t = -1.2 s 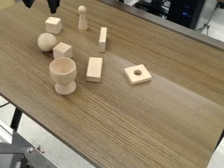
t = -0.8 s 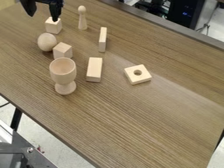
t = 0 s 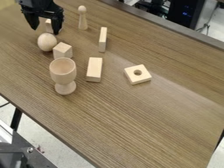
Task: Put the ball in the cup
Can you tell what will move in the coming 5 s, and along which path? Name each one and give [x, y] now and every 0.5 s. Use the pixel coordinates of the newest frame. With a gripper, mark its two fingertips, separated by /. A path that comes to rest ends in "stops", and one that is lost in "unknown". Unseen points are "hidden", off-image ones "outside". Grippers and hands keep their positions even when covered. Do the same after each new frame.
wooden ball: [47, 42] [46, 42] [42, 44] [46, 43] [45, 44] [44, 43] [49, 29] [54, 17] [61, 23] [54, 35] [62, 52]
black robot gripper: [35, 29]/[56, 34] [34, 32]/[56, 37] [34, 36]/[57, 40] [32, 39]/[55, 42] [31, 45]/[52, 47] [31, 47]/[51, 48] [36, 33]/[56, 34] [42, 21]/[63, 22] [45, 26]/[69, 29] [39, 38]/[65, 39] [47, 55]/[73, 53]

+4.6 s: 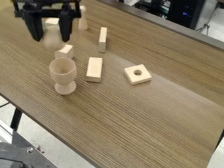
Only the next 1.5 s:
wooden ball: [53, 39] [62, 53] [62, 59] [62, 64]
black robot gripper: [38, 41]/[65, 42] [46, 56]/[73, 54] [44, 60]/[74, 58] [43, 63]/[75, 60]

